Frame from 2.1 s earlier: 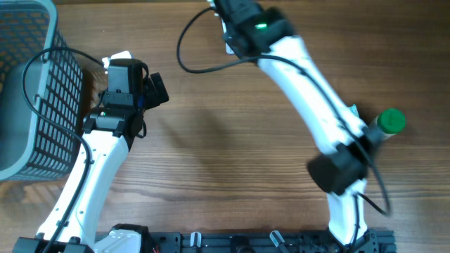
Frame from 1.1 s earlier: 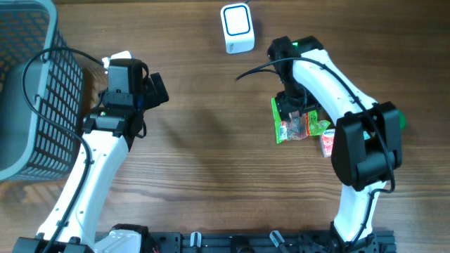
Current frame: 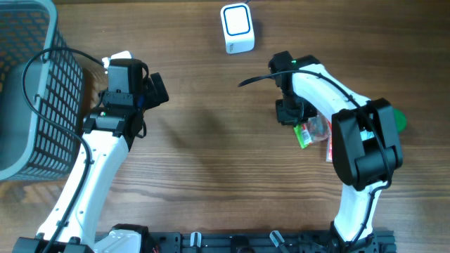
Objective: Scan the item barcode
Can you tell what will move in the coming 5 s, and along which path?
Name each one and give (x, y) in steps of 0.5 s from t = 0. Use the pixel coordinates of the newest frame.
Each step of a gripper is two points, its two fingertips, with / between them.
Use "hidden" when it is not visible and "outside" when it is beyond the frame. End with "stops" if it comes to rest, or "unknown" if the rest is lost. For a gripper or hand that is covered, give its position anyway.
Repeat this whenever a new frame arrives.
red Nescafe stick sachet: hidden hidden hidden hidden (127, 110) (127, 110) (127, 110) (159, 113) (211, 123) (230, 131) (228, 129)
robot's left gripper: (121, 93)/(156, 82) (121, 93)/(156, 82) (121, 93)/(156, 82) (121, 94)/(157, 84) (100, 101)/(134, 90) (104, 103)/(131, 101) (116, 108)/(137, 108) (146, 113)/(155, 113) (207, 125)/(215, 129) (220, 131)/(231, 139) (222, 134)/(222, 134)
robot's right gripper: (296, 124)/(298, 124) (273, 115)/(287, 113) (248, 93)/(277, 87) (243, 78)/(272, 72) stops

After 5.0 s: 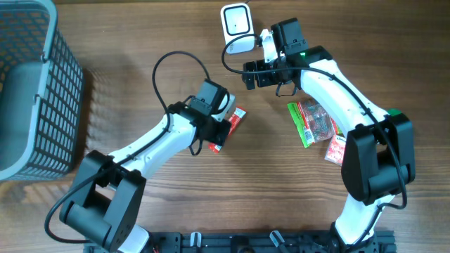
red Nescafe stick sachet: (228, 129) (227, 129) (225, 126) (222, 122) (220, 119) (219, 119) (218, 119) (217, 118) (215, 118) stops
robot's left gripper: (221, 132)/(222, 133) (218, 146)/(219, 146) (207, 137)/(209, 137) (198, 126)/(199, 126) (203, 132)/(203, 132) stops
robot's right gripper: (243, 78)/(272, 72) (243, 78)/(272, 72) (243, 78)/(272, 72) (240, 75)/(262, 79) (223, 94)/(241, 91) (221, 106)/(239, 100) (218, 107)/(236, 99) (213, 107)/(231, 100) (210, 104)/(229, 97) (211, 98)/(232, 92) (212, 109)/(222, 108)

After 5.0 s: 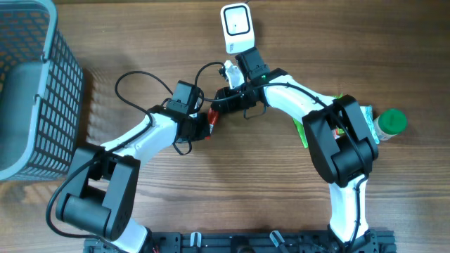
red Nescafe stick sachet: (213, 115) (212, 114) (212, 113) (212, 112) (209, 111) (207, 111) (206, 111) (206, 111) (208, 112) (219, 120) (221, 133)
robot's right gripper: (212, 108)/(222, 107) (205, 103)/(222, 100) (204, 89)/(227, 87) (202, 90)/(221, 88) (201, 97)/(214, 96) (201, 100)/(212, 100) (206, 96)/(212, 96) (203, 88)/(203, 88) (203, 92)/(203, 92) (228, 103)/(228, 103) (231, 116)/(231, 116)

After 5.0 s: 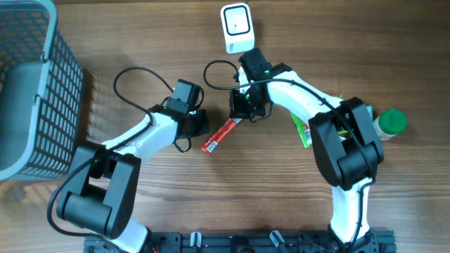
robot's left gripper: (201, 126)/(201, 126) (206, 134)/(206, 134) (216, 144)/(216, 144) stops
robot's right gripper: (231, 115)/(231, 115) (232, 98)/(246, 99) (244, 99)/(259, 100) (229, 110)/(246, 111) (225, 110)/(245, 111) (217, 124)/(232, 125) (220, 121)/(234, 124) (223, 115)/(234, 119) (215, 105)/(234, 103) (228, 96)/(243, 95) (220, 109)/(229, 108)

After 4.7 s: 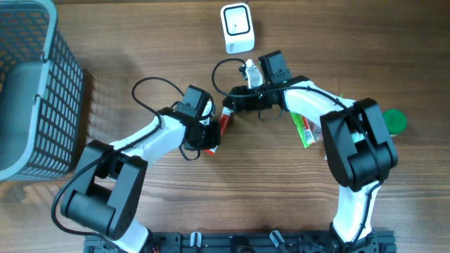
red Nescafe stick sachet: (221, 130) (221, 130) (221, 129) (221, 129) (227, 112) (229, 102) (229, 98) (227, 94) (230, 63) hidden hidden
robot's left gripper: (218, 143)/(218, 143) (218, 143)/(218, 143) (218, 143)/(218, 143) (172, 100)/(183, 96) (120, 104)/(150, 88) (111, 105)/(142, 89) stops
robot's right gripper: (224, 104)/(236, 104) (219, 111)/(227, 111) (222, 117)/(223, 117) (225, 110)/(225, 110) (230, 89)/(231, 88) (230, 88)/(231, 87) (229, 87)/(229, 87) (226, 87)/(226, 87) (230, 62)/(230, 62) outside outside

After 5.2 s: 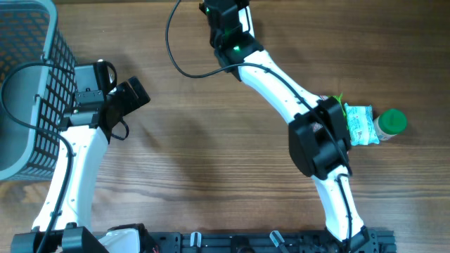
red Nescafe stick sachet: hidden (227, 10) (226, 20) (222, 23) hidden (294, 115) (299, 150) stops
robot's right gripper: outside (212, 6)/(213, 6) (210, 24)/(210, 24) (208, 24)/(208, 24) (238, 9)/(239, 9) (293, 102)/(294, 102) (274, 126)/(306, 117) (260, 96)/(292, 89) (253, 78)/(285, 72) stops

